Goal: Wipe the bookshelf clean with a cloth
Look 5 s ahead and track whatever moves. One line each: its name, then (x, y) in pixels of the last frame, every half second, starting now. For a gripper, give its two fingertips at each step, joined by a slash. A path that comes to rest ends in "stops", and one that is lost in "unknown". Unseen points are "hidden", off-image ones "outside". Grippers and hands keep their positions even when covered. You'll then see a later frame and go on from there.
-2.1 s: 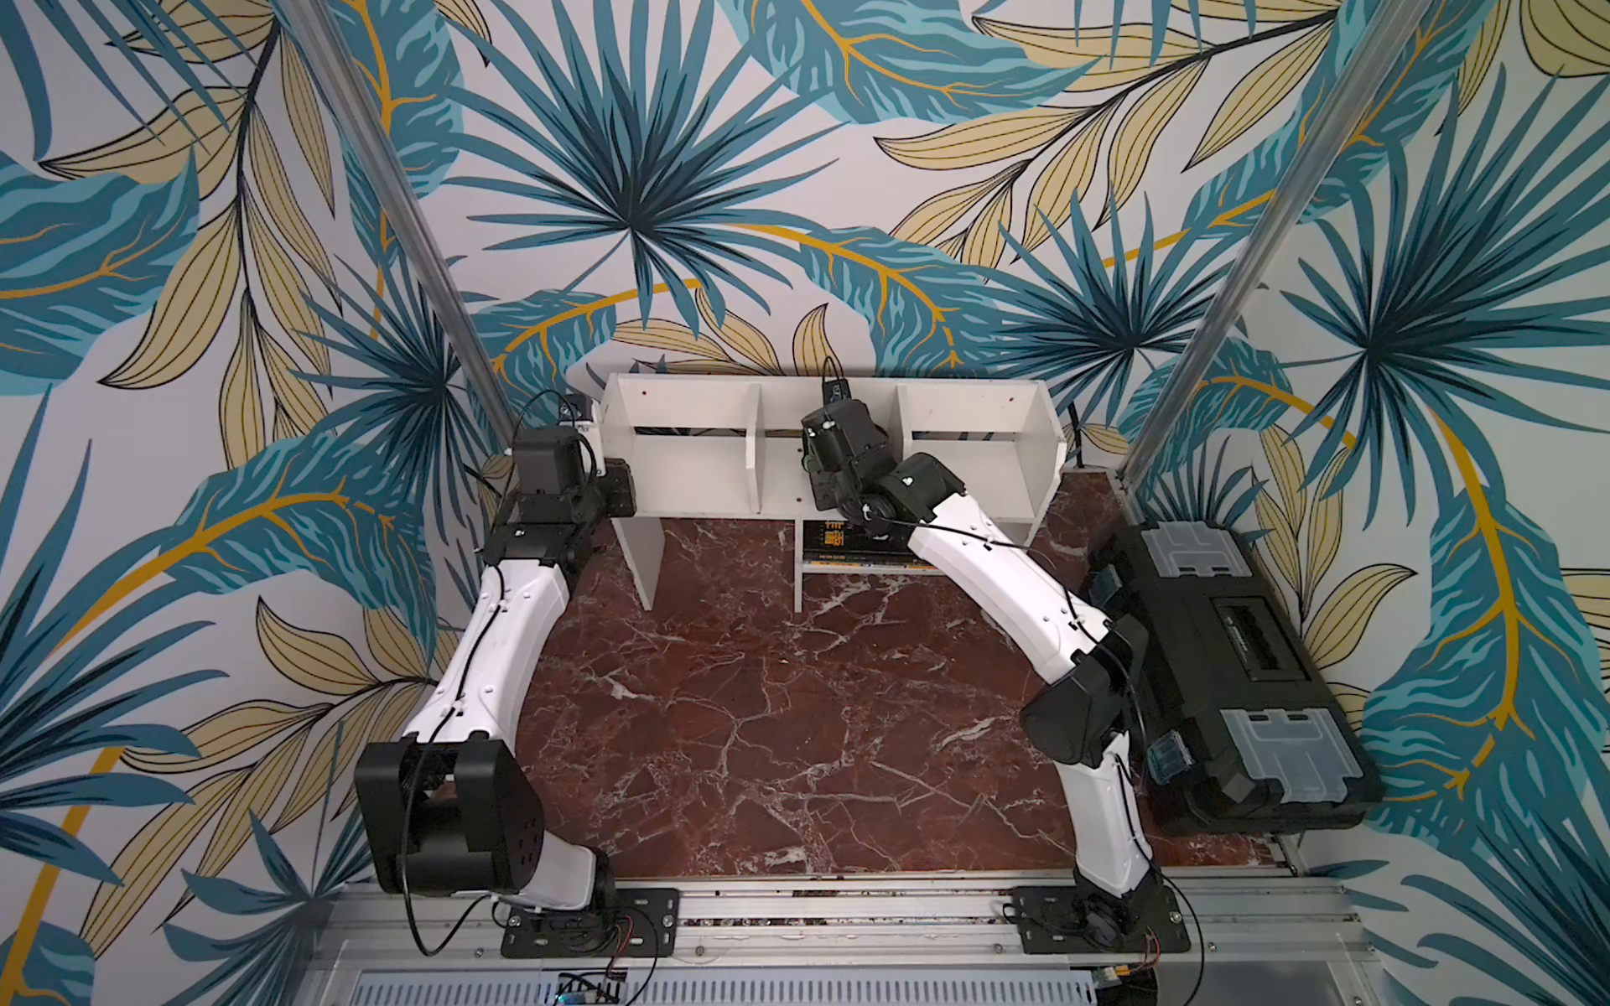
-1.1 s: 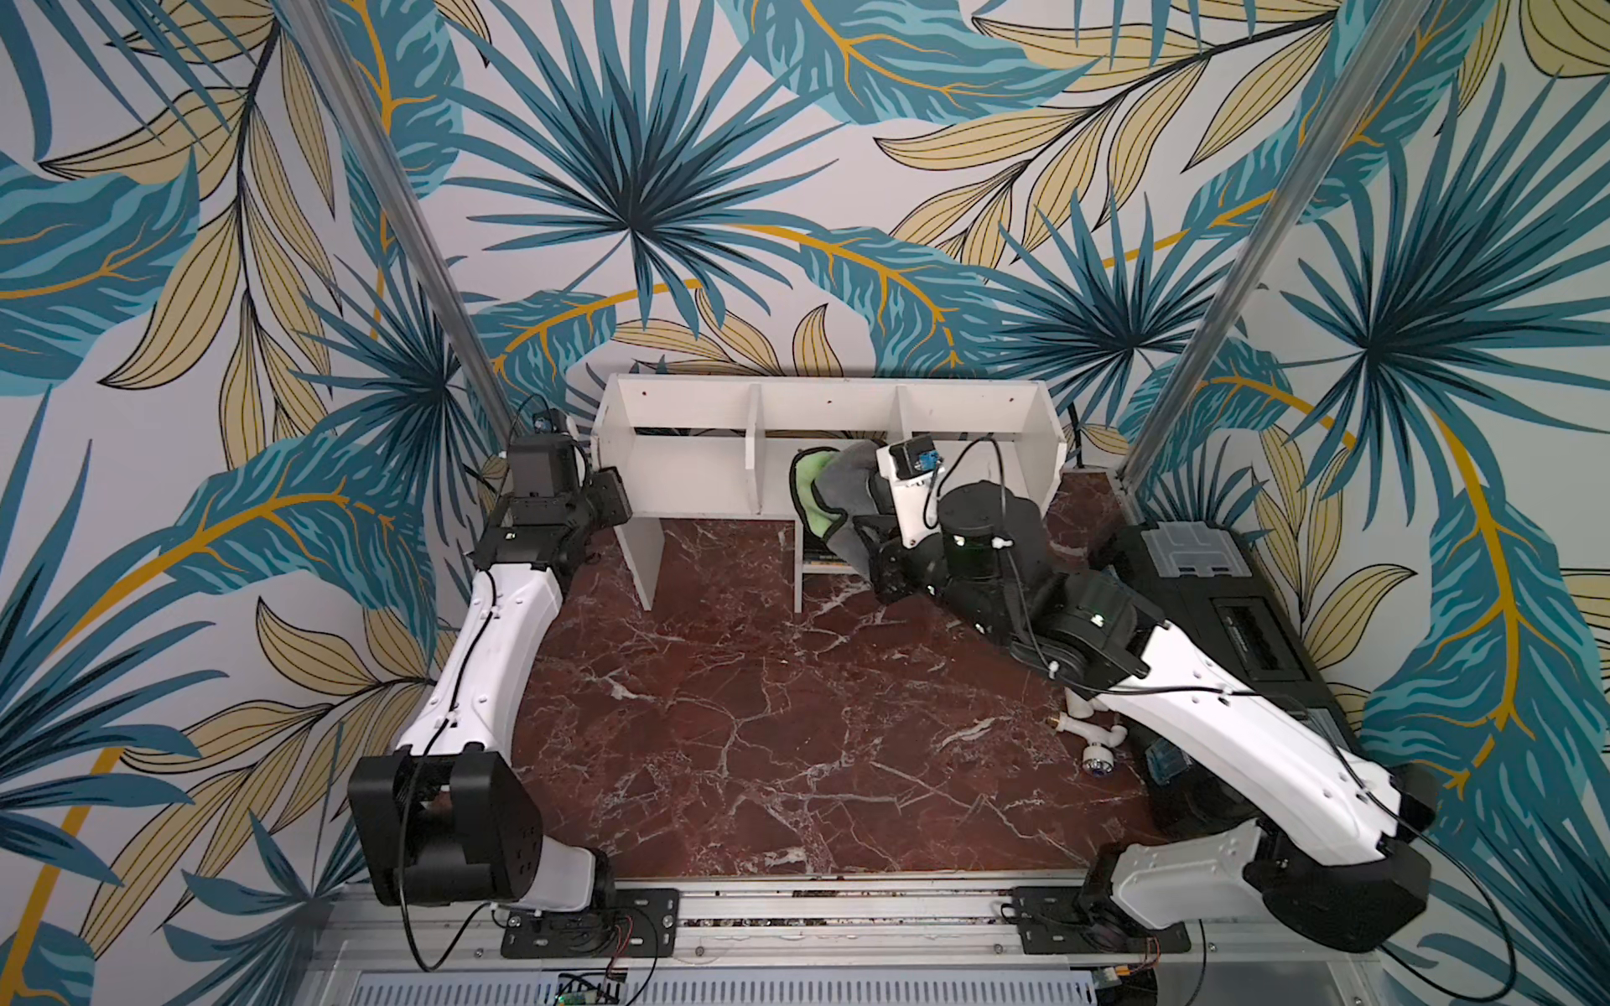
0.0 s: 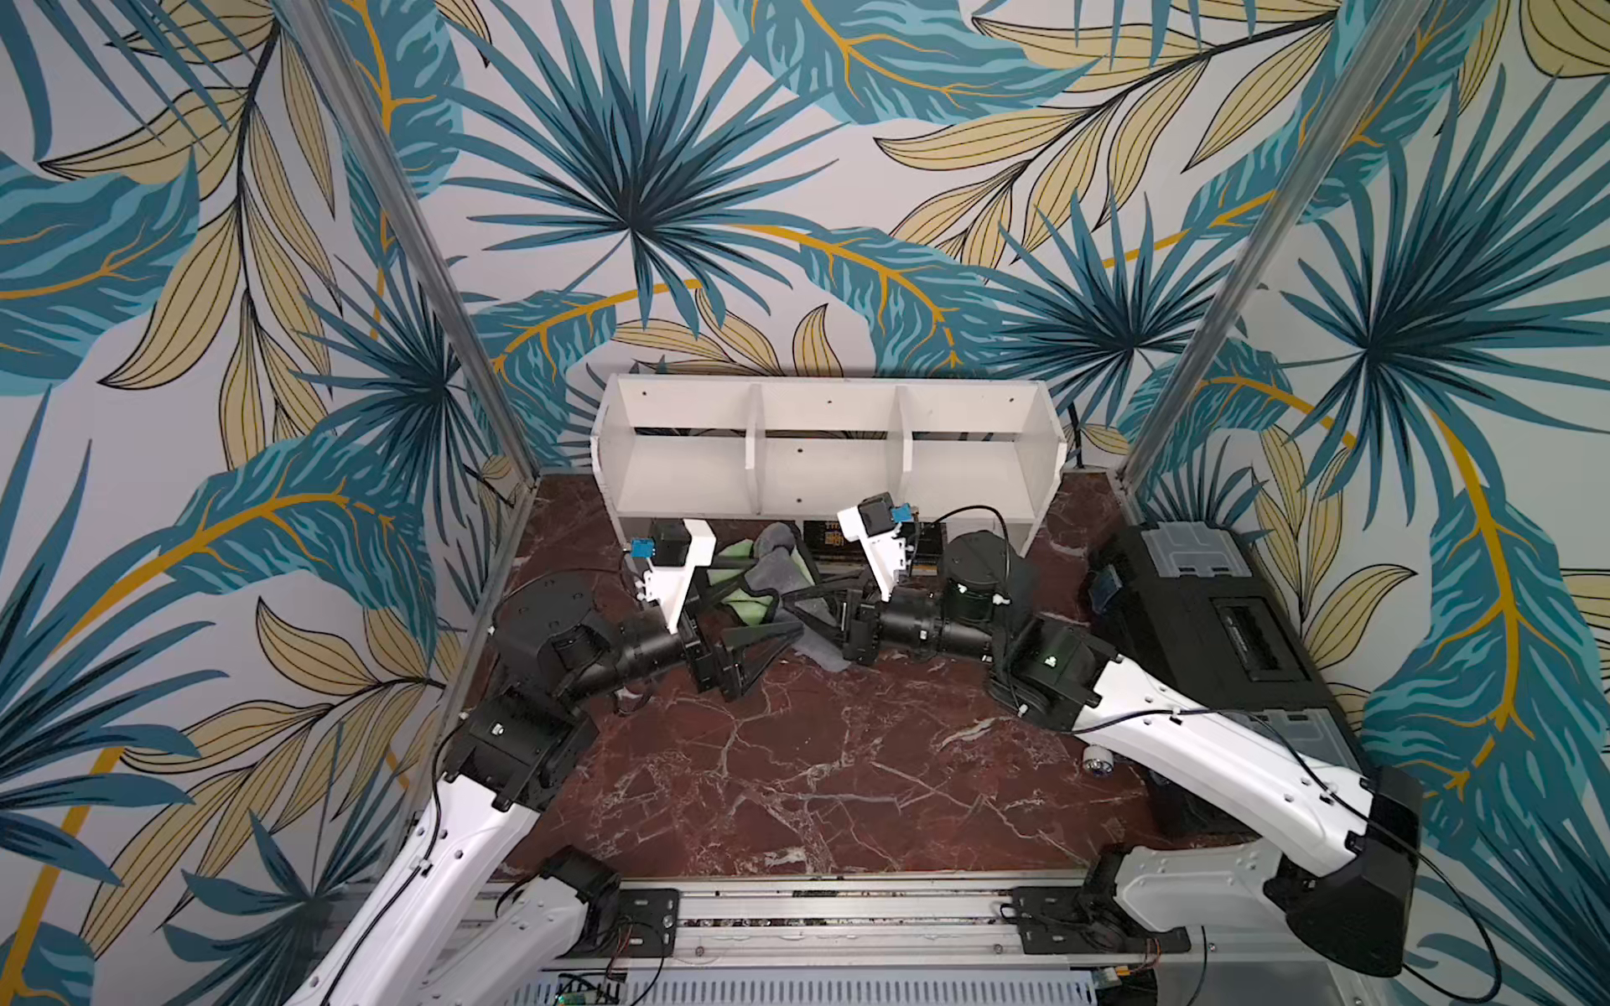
grey and green cloth: (782, 591) (794, 599) (776, 587) (729, 530) (686, 460) (695, 458) (712, 464) (710, 458) (715, 455) (712, 455) (706, 437)
robot's left gripper: (763, 570)/(799, 627) (779, 585)/(811, 643) (778, 607)/(782, 613) (731, 582)/(739, 587) (639, 449)/(650, 449) (670, 467)/(715, 465) (661, 461)/(718, 455) (689, 445)/(696, 444) (703, 474)/(711, 474) (697, 441)/(705, 440) (668, 473)/(675, 472)
robot's right gripper: (783, 599)/(787, 595) (785, 588)/(786, 585) (800, 582)/(810, 570) (1043, 415)/(1120, 438) (1030, 450)/(1085, 460) (1029, 469)/(1054, 473) stops

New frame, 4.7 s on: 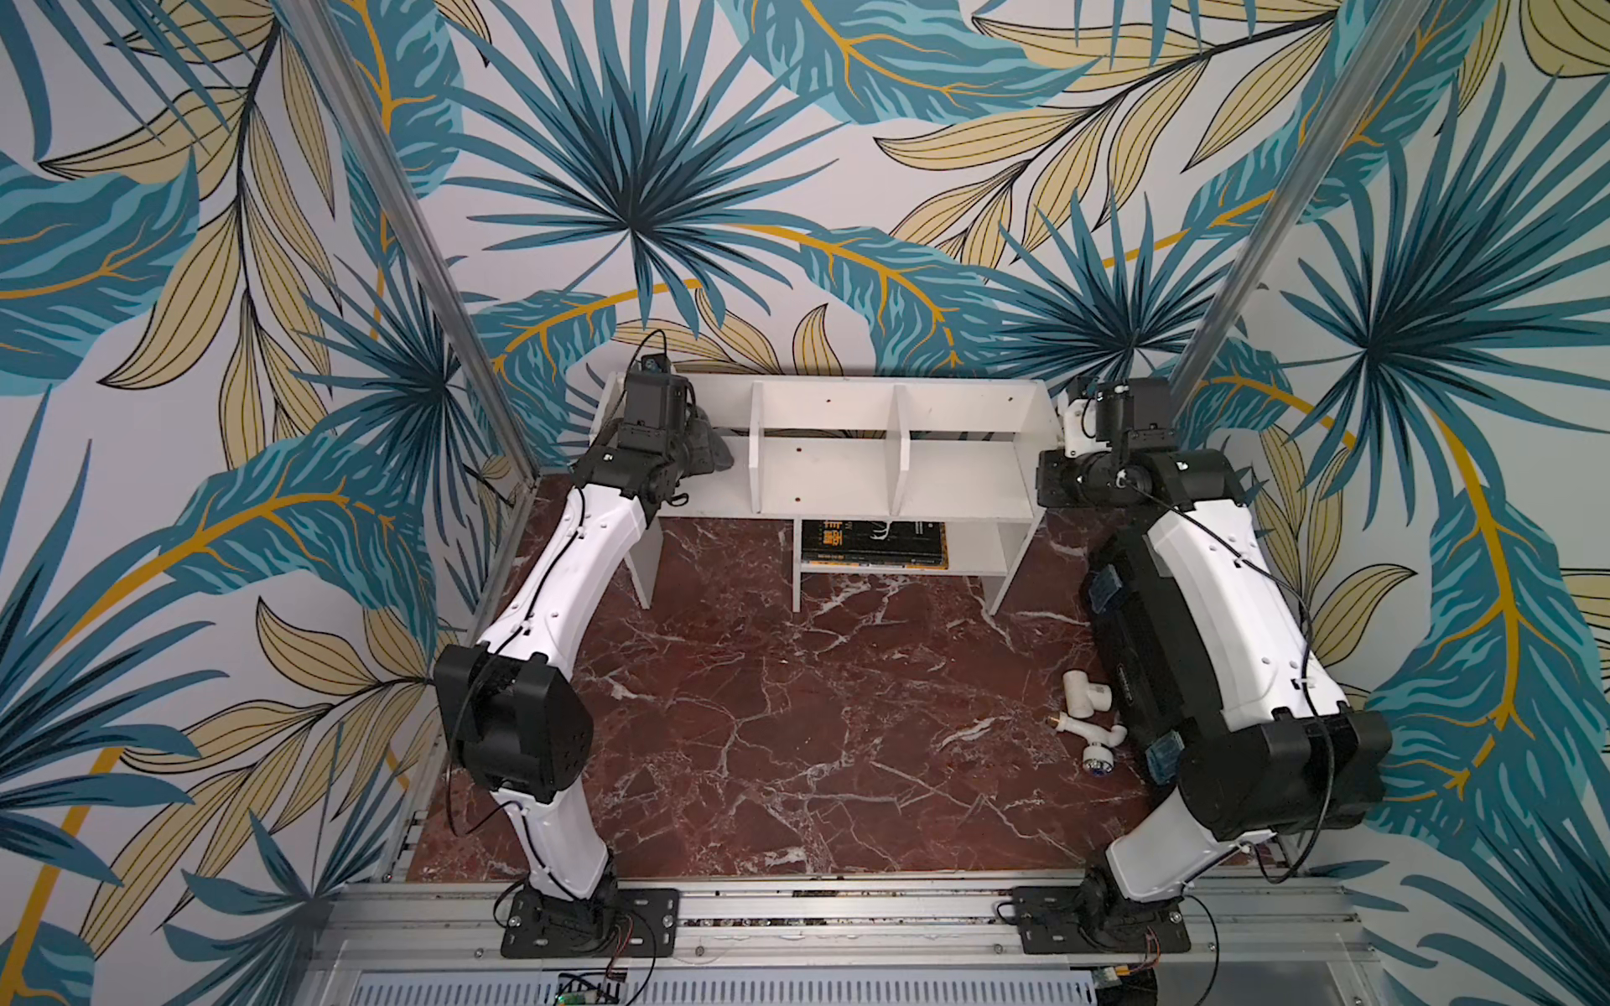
grey and green cloth: (699, 448) (710, 432) (683, 405) (674, 428) (698, 459) (709, 438) (650, 409) (657, 381) (687, 385) (648, 405) (653, 394)
robot's left gripper: (678, 442)/(686, 441) (680, 464)/(688, 463) (677, 390)/(685, 389) (638, 414)/(646, 413) (674, 469)/(682, 468) (682, 431)/(690, 430) (596, 401)/(606, 399) (620, 370)/(628, 368) (703, 378)/(711, 377) (592, 402)/(600, 400) (605, 388)/(614, 385)

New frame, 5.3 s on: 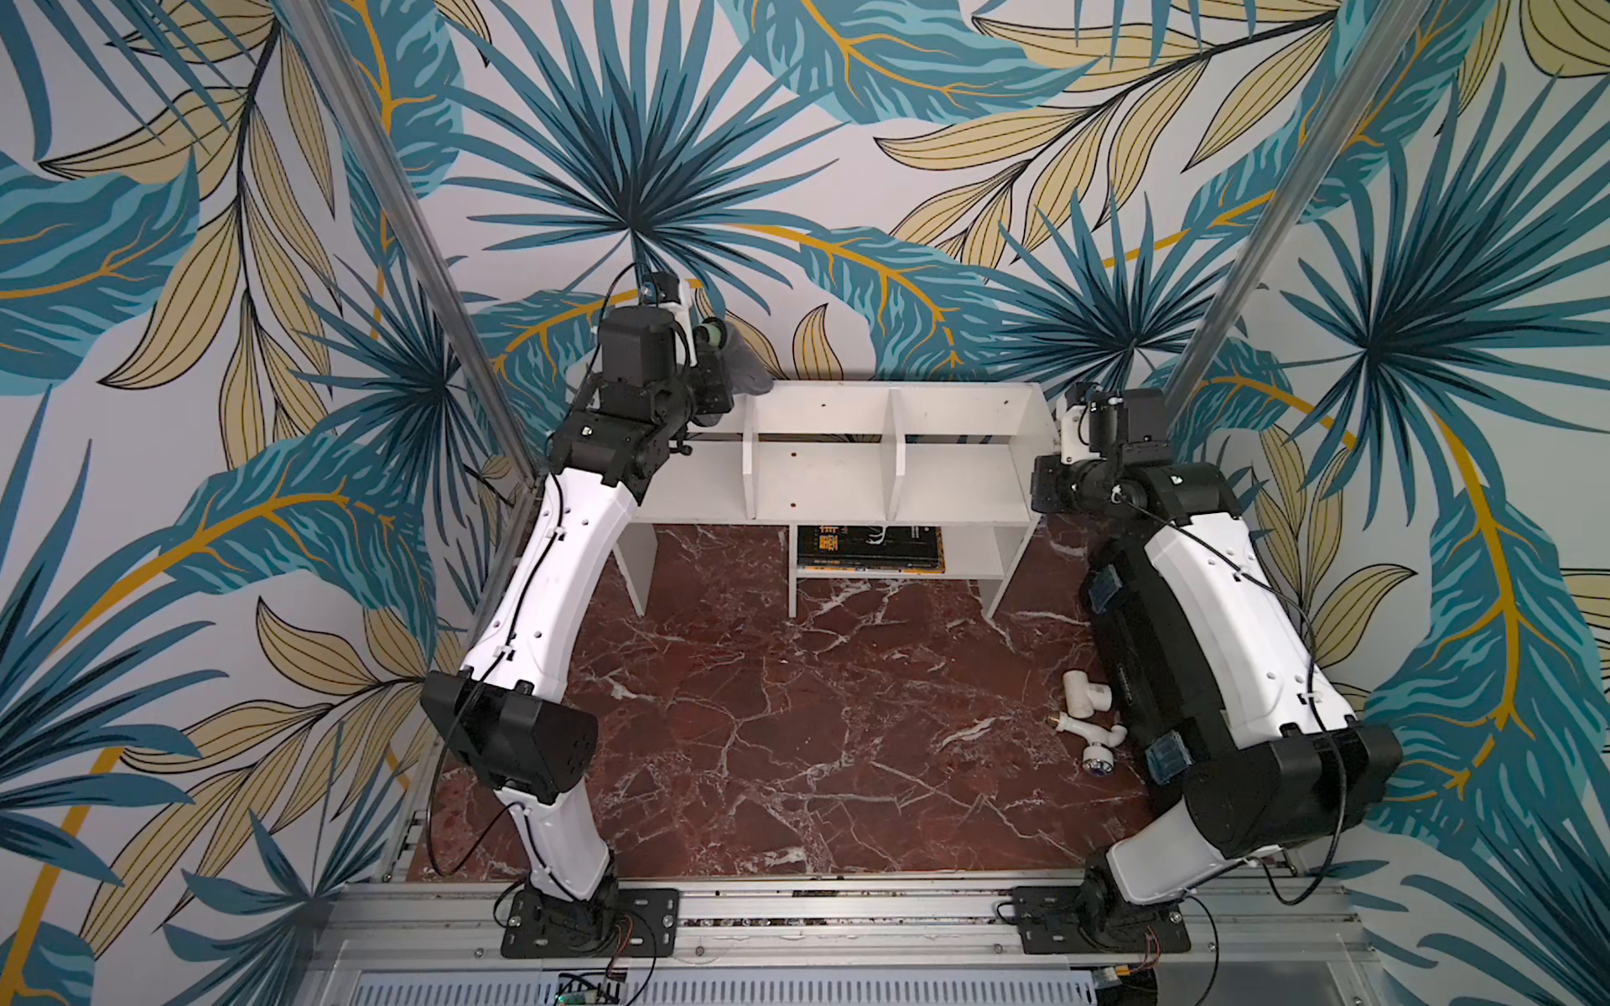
grey and green cloth: (729, 362) (712, 390) (667, 460) (706, 469) (686, 449) (701, 413) (767, 405) (813, 431) (811, 421) (803, 404) (784, 393)
robot's left gripper: (708, 362)/(716, 361) (675, 375)/(683, 374) (644, 456)/(653, 456) (692, 457)/(700, 457) (659, 453)/(667, 452) (667, 414)/(675, 414) (766, 396)/(771, 400) (795, 424)/(798, 429) (791, 423)/(796, 428) (608, 383)/(662, 379) (565, 439)/(619, 430)
robot's right gripper: (1038, 479)/(1046, 480) (1038, 479)/(1046, 480) (1038, 479)/(1046, 479) (1038, 479)/(1046, 479) (1036, 476)/(1044, 476) (1024, 455)/(1081, 464) (922, 410)/(982, 408) (839, 391)/(852, 387) (828, 402)/(832, 401) (828, 357)/(829, 357) (796, 376)/(797, 376)

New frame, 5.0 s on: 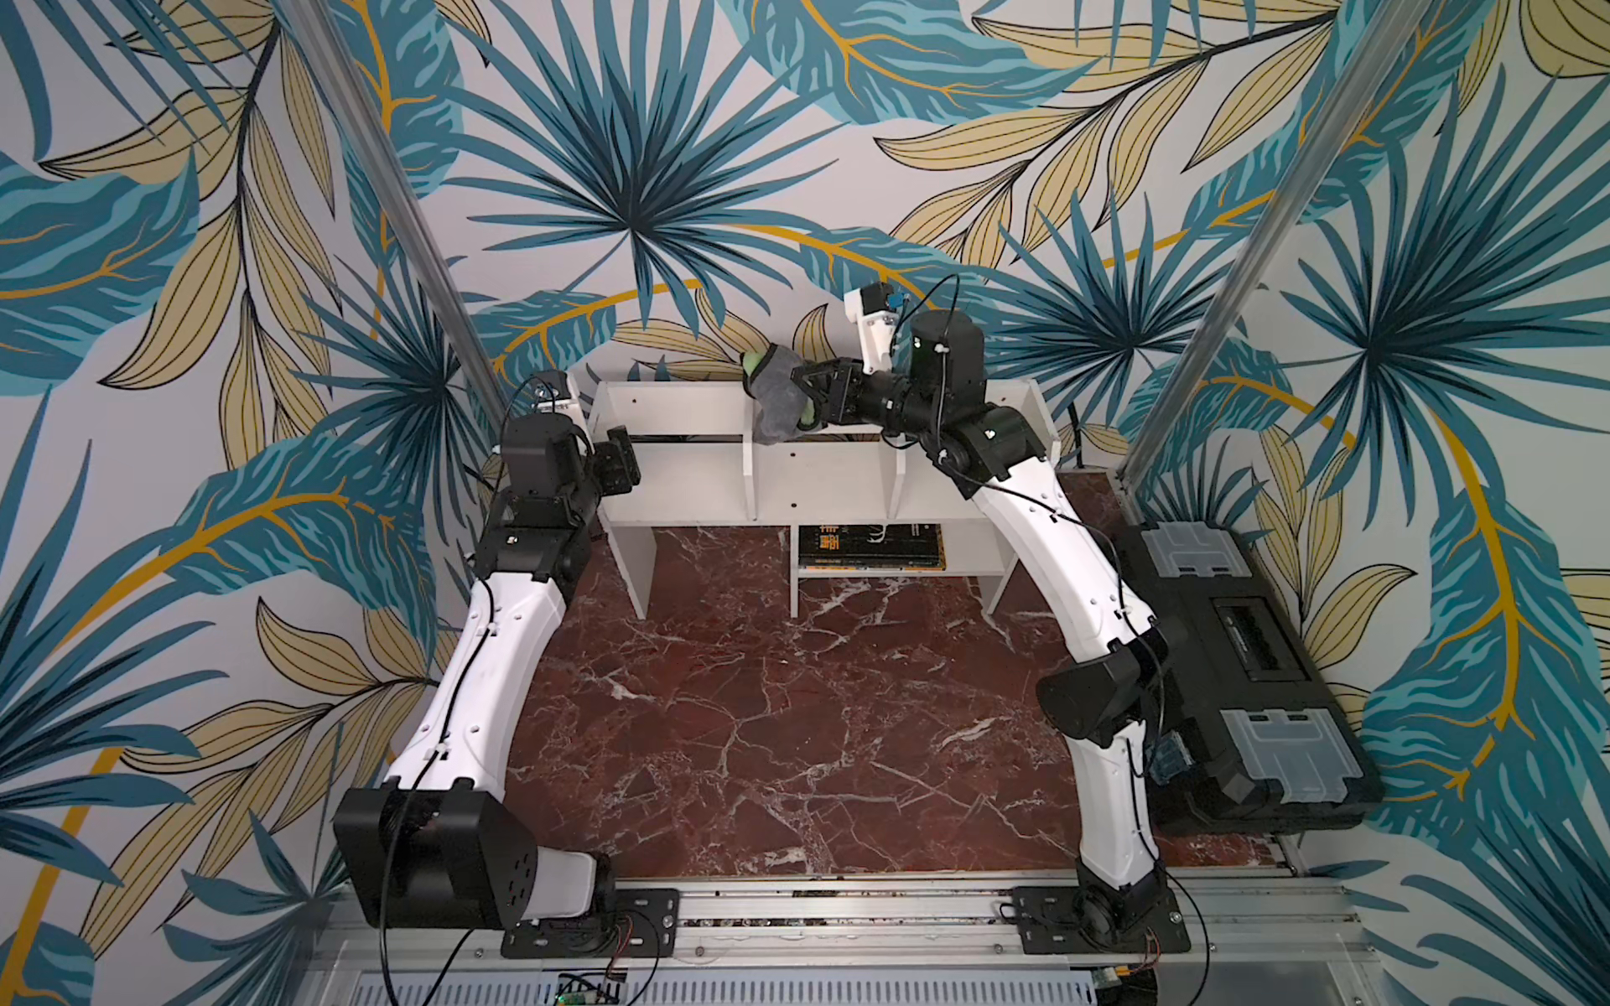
grey and green cloth: (782, 392) (820, 377) (855, 373) (868, 380) (886, 387) (899, 393) (909, 398) (919, 403) (954, 397) (1006, 385) (961, 412)
robot's right gripper: (796, 375)/(797, 375) (877, 366)/(879, 366) (849, 363)/(850, 363) (890, 365)/(891, 365) (911, 363)/(913, 363) (945, 388)/(947, 388) (942, 424)/(944, 425) (940, 411)/(941, 411) (943, 372)/(945, 372) (1028, 369)/(1030, 369) (974, 409)/(976, 409)

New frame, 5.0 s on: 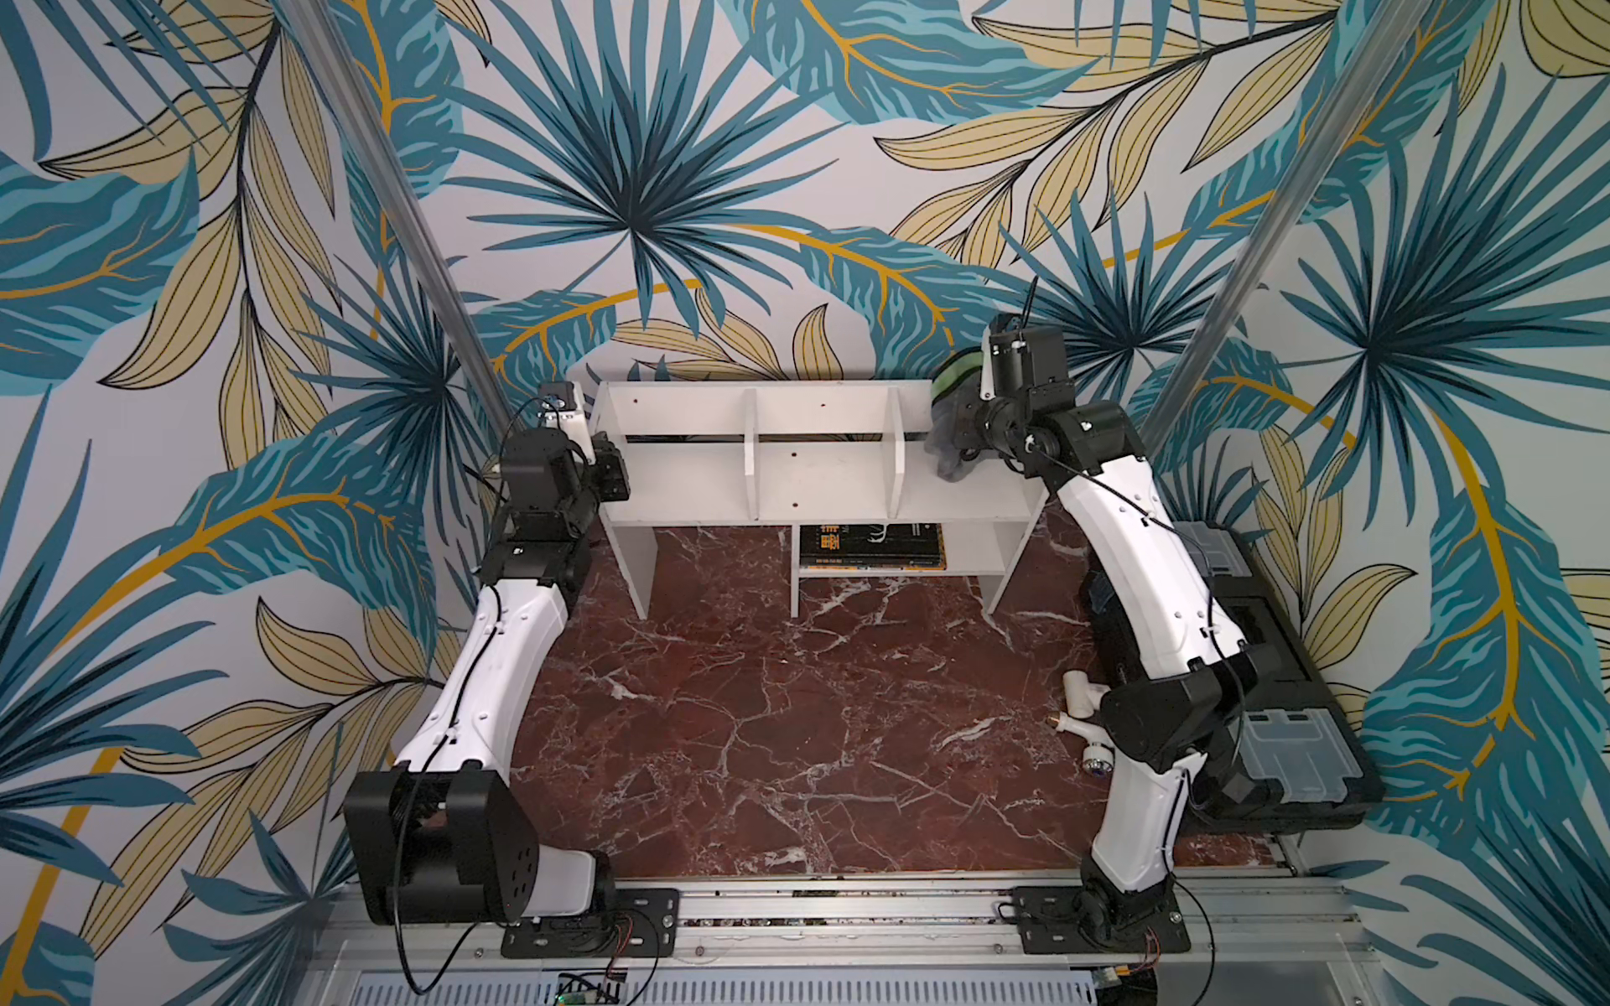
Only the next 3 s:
grey and green cloth: (961, 412) (1019, 387) (945, 504) (860, 665) (837, 693) stops
robot's left gripper: (597, 438)/(606, 438) (597, 438)/(606, 438) (588, 442)/(613, 439) (537, 516)/(613, 499) (553, 603)/(621, 586) (579, 606)/(642, 596) (592, 603)/(655, 597)
robot's right gripper: (974, 409)/(976, 409) (1047, 382)/(1049, 383) (961, 472)/(963, 472) (855, 673)/(857, 672) (929, 586)/(997, 596) (1046, 601)/(1110, 619) (1019, 601)/(1080, 609)

